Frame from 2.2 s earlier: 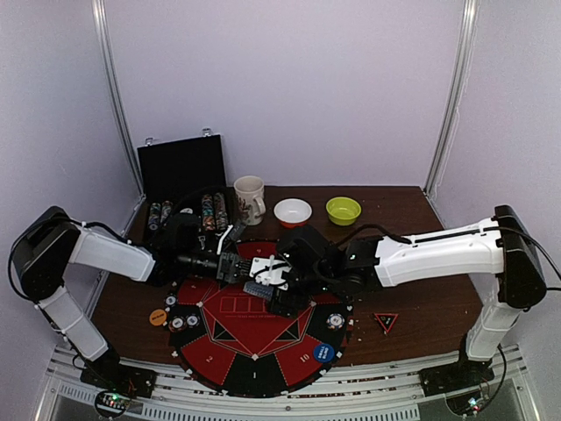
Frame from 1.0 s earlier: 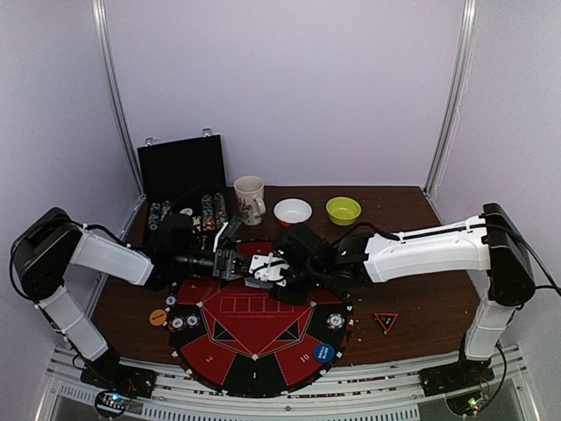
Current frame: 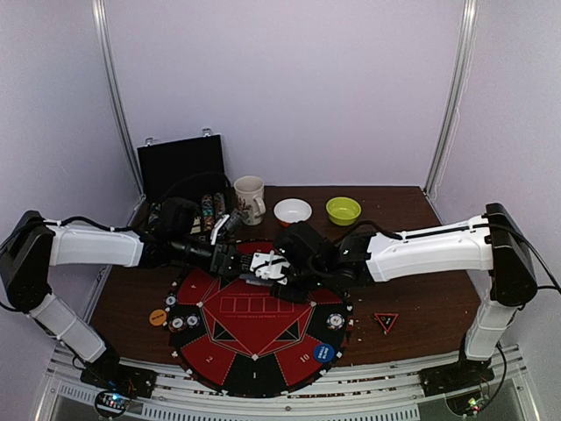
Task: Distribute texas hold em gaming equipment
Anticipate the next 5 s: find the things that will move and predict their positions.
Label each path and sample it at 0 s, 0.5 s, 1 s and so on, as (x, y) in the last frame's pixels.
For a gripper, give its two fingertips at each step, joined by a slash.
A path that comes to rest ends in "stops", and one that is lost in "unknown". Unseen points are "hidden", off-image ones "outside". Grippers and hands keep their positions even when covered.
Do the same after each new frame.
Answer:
deck of blue-backed cards: (260, 275) (260, 274) (260, 274) (260, 274) (262, 273) (270, 268) (288, 260) (304, 251) (311, 249) (320, 251) (326, 256)
blue-backed playing card: (258, 272) (255, 270) (255, 268) (255, 268) (254, 266) (249, 257) (235, 239) (232, 260) (243, 292) (271, 333) (295, 361)
blue-backed playing card: hidden hidden hidden hidden hidden (270, 268) (288, 259) (304, 250) (311, 248) (320, 250) (326, 255)
left gripper: (255, 261)/(252, 272) (249, 255)/(248, 262) (245, 251)/(244, 256) (243, 252)/(242, 257) (243, 252)/(242, 256) (238, 243)/(237, 246) (219, 227)/(219, 230) (217, 246)/(217, 250) (230, 275)/(230, 278) (262, 315)/(260, 318) (290, 341)/(288, 345)
right gripper: (244, 262)/(259, 278) (244, 261)/(259, 277) (244, 261)/(259, 276) (244, 261)/(259, 276) (245, 260)/(260, 275) (255, 256)/(269, 271) (271, 245)/(285, 262) (290, 233)/(302, 253) (299, 231)/(310, 251) (307, 234)/(318, 253) (313, 238)/(324, 258)

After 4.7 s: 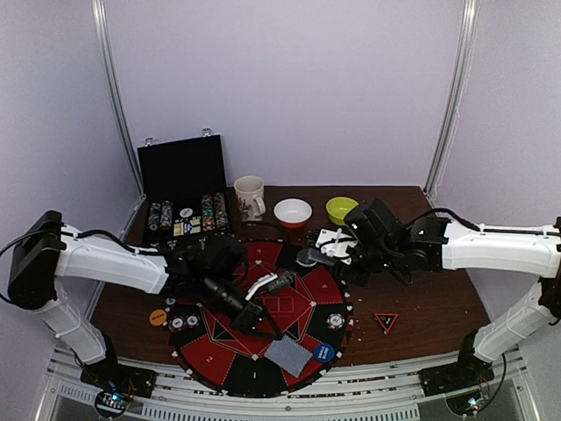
deck of blue-backed cards: (324, 254) (327, 258) (327, 259) (328, 260) (327, 261) (327, 261) (326, 261) (317, 260) (302, 255) (286, 249) (278, 249)
blue-backed playing card: (288, 355) (301, 366) (262, 320) (222, 273) (192, 268) (170, 270) (170, 274) (170, 275) hidden hidden hidden
blue-backed playing card: (324, 253) (327, 257) (327, 258) (328, 260) (327, 260) (327, 260) (326, 260) (317, 259) (302, 254) (286, 248) (278, 248)
left gripper: (282, 335)/(280, 339) (296, 346)/(294, 350) (255, 302)/(253, 306) (213, 257)/(212, 261) (182, 257)/(181, 260) (159, 262)/(158, 266) (155, 245)/(154, 256) (221, 237)/(220, 247) (266, 244)/(266, 252) (280, 251)/(281, 260) (275, 248)/(276, 258)
right gripper: (311, 237)/(323, 256) (315, 239)/(325, 260) (315, 241)/(326, 261) (316, 242)/(326, 262) (315, 243)/(326, 262) (315, 243)/(325, 262) (314, 244)/(325, 262) (305, 243)/(316, 262) (290, 237)/(300, 258) (273, 229)/(284, 251) (264, 230)/(276, 251)

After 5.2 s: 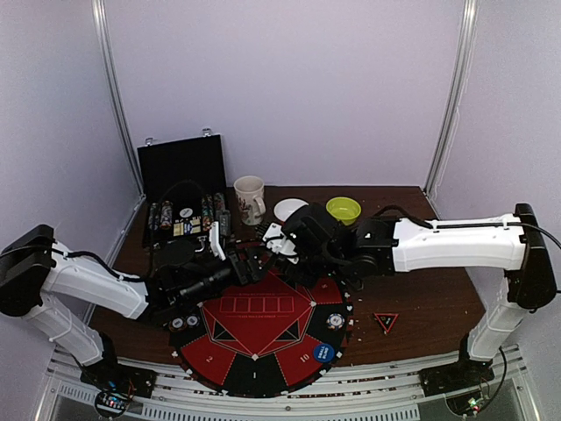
deck of blue-backed cards: (276, 249) (273, 252) (273, 251) (274, 250) (272, 254) (271, 254) (270, 254) (272, 264) (274, 276) stops
blue-backed playing card: (276, 248) (273, 251) (272, 248) (270, 243) (266, 247) (266, 247) (266, 248) (269, 261) (272, 273) stops
left gripper: (273, 248)/(275, 258) (267, 249)/(270, 258) (262, 247)/(265, 255) (261, 245)/(264, 252) (262, 244)/(264, 248) (261, 244)/(263, 248) (260, 244)/(262, 248) (258, 245)/(259, 253) (253, 246)/(252, 255) (265, 259)/(264, 271) (265, 261)/(264, 270)
right gripper: (261, 232)/(273, 252) (256, 236)/(270, 254) (255, 240)/(270, 257) (258, 245)/(272, 261) (266, 235)/(275, 260) (265, 235)/(275, 260) (264, 236)/(274, 260) (264, 247)/(274, 268) (265, 260)/(276, 279) stops

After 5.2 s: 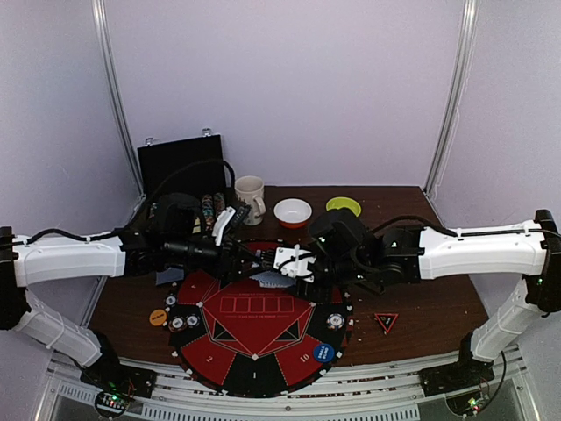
deck of blue-backed cards: (274, 277) (274, 277) (277, 276) (286, 270) (319, 242) (324, 245) (324, 246) (310, 253) (296, 260) (280, 270) (280, 268)
blue-backed playing card: (270, 273) (269, 271) (266, 265) (259, 257) (250, 290) (288, 374) (296, 376) stops
blue-backed playing card: hidden hidden hidden (286, 269) (318, 241) (324, 244) (324, 245) (310, 252) (295, 259) (279, 269) (276, 266)
left gripper: (266, 261)/(264, 269) (261, 258)/(260, 262) (256, 254)/(256, 258) (247, 247)/(246, 251) (238, 279)/(237, 282) (283, 358)/(281, 361) (293, 356)/(290, 359) (280, 295)/(277, 301) (267, 238)/(265, 245) (267, 252)/(264, 261) (269, 250)/(266, 258)
right gripper: (266, 258)/(276, 279) (266, 260)/(276, 280) (268, 258)/(279, 279) (276, 253)/(287, 273) (311, 223)/(320, 244) (317, 225)/(325, 247) (318, 227)/(326, 248) (303, 234)/(312, 255) (288, 241)/(298, 263) (269, 252)/(280, 273) (269, 250)/(280, 271)

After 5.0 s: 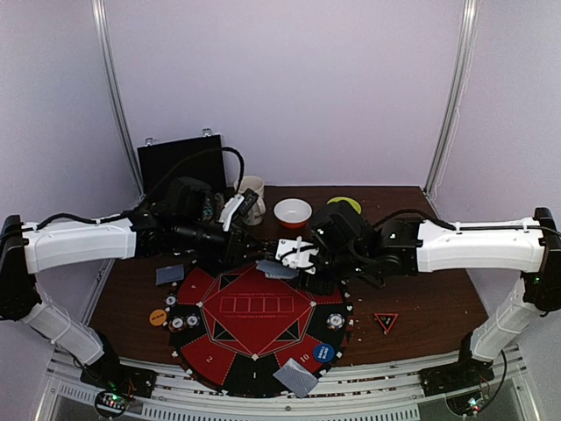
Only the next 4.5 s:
deck of blue-backed cards: (280, 268) (279, 269) (279, 269) (279, 268) (279, 268) (281, 269) (286, 269) (288, 268) stops
blue-backed playing card: (276, 266) (274, 266) (275, 266) (274, 262) (273, 259) (270, 255) (246, 236) (194, 233) (172, 263) (170, 267)
left gripper: (269, 250)/(266, 258) (266, 251)/(264, 257) (264, 254)/(262, 259) (261, 254)/(260, 258) (259, 252)/(258, 256) (254, 249)/(254, 253) (230, 233)/(229, 237) (180, 233)/(180, 236) (160, 260)/(159, 264) (159, 263)/(158, 267)
right gripper: (269, 250)/(280, 271) (268, 251)/(280, 272) (268, 251)/(280, 272) (267, 251)/(280, 271) (267, 251)/(280, 271) (270, 252)/(282, 272) (275, 252)/(287, 272) (278, 251)/(289, 271) stops

